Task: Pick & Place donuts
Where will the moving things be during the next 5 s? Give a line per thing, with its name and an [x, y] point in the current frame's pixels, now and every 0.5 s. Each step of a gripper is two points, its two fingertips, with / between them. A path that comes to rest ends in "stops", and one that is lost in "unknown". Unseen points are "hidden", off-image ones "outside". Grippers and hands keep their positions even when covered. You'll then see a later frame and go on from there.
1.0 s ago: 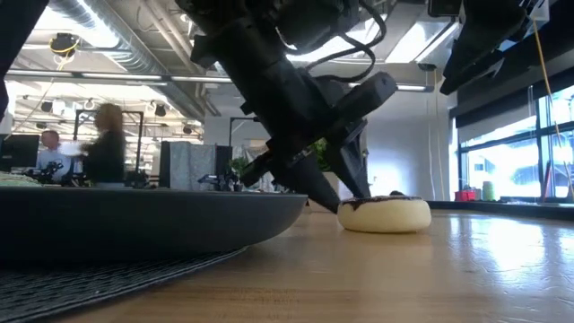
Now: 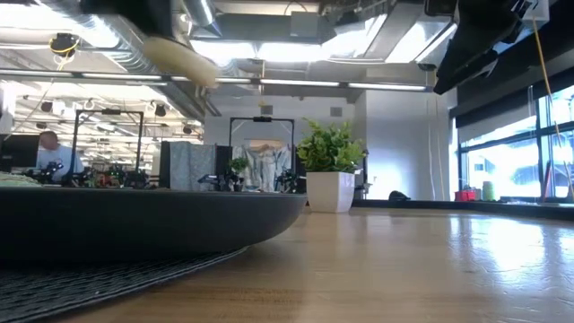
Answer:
chocolate-glazed donut: [181, 61] [61, 100] [0, 146] hidden hidden hidden hidden hidden hidden hidden hidden
robot's left gripper: [182, 57]/[184, 55] [11, 72]/[16, 72] outside outside outside outside outside outside [211, 11]/outside [174, 67]/[175, 51] [151, 74]/[151, 59]
robot's right gripper: [436, 82]/[435, 95] [407, 73]/[407, 86] [400, 77]/[402, 89] [400, 78]/[402, 90] [400, 78]/[402, 90] [400, 78]/[402, 90] [399, 76]/[402, 89] outside/[346, 4] outside/[404, 8] outside/[442, 23] outside/[458, 24]

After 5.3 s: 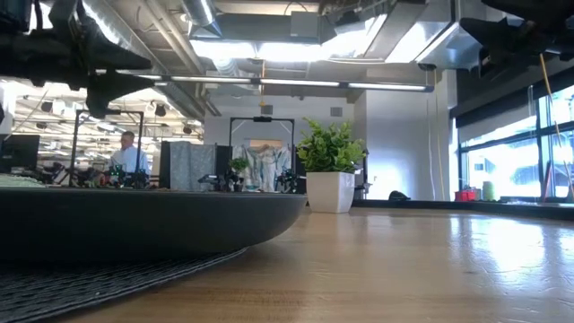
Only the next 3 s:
robot's right gripper: outside/[461, 22] [480, 11]/[460, 32] [473, 67]/[455, 83] [476, 84]/[458, 98] stops

